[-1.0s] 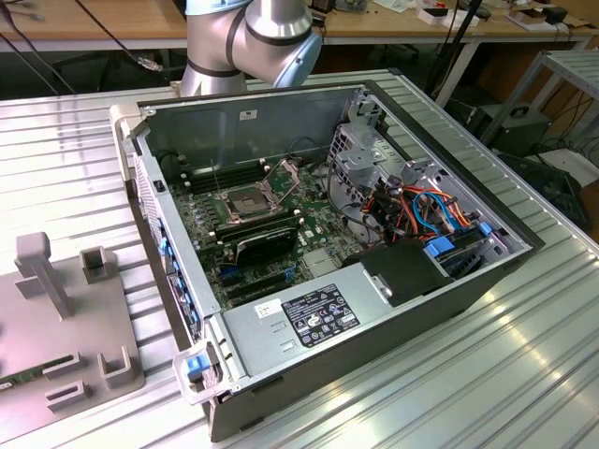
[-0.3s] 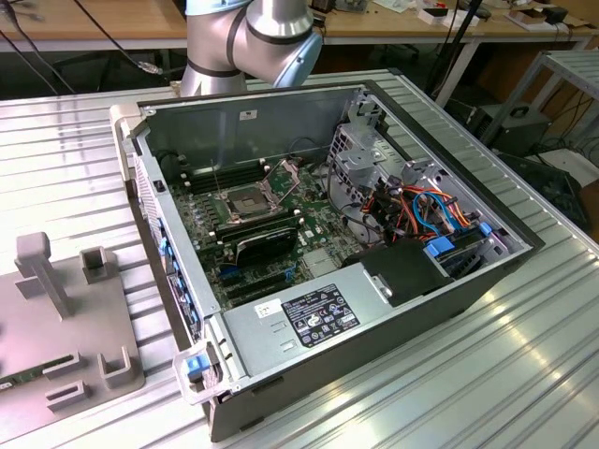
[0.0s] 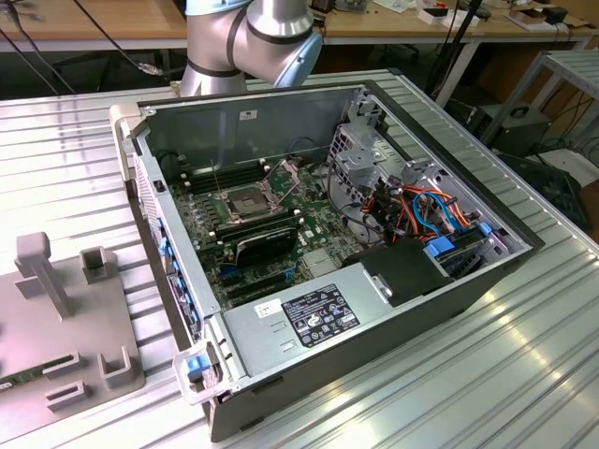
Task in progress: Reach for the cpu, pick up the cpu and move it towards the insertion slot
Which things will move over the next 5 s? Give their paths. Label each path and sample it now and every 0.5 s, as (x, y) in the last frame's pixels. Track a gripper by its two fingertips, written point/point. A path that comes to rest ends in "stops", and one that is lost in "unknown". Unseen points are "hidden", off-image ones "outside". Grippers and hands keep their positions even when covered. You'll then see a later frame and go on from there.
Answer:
silver and green CPU: hidden hidden hidden hidden hidden hidden (0, 186) (0, 184) (5, 182) (12, 180) (27, 178)
black two-finger gripper: outside outside outside outside outside (0, 205)/(7, 191) (0, 203)/(19, 189) (0, 201)/(31, 187) (0, 199)/(42, 185) (0, 197)/(52, 183) (0, 195)/(66, 181)

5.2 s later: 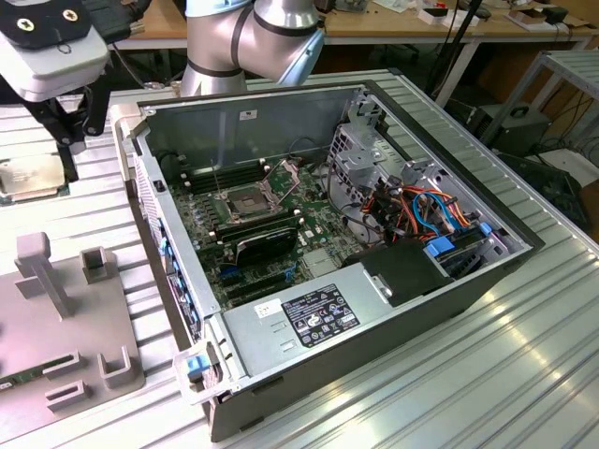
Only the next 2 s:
silver and green CPU: (33, 178) (47, 175) (63, 173) (78, 171) (88, 170)
black two-finger gripper: (0, 194)/(72, 180) (12, 191)/(86, 178) (26, 189)/(100, 176) (43, 187)/(114, 174) (52, 185)/(123, 172)

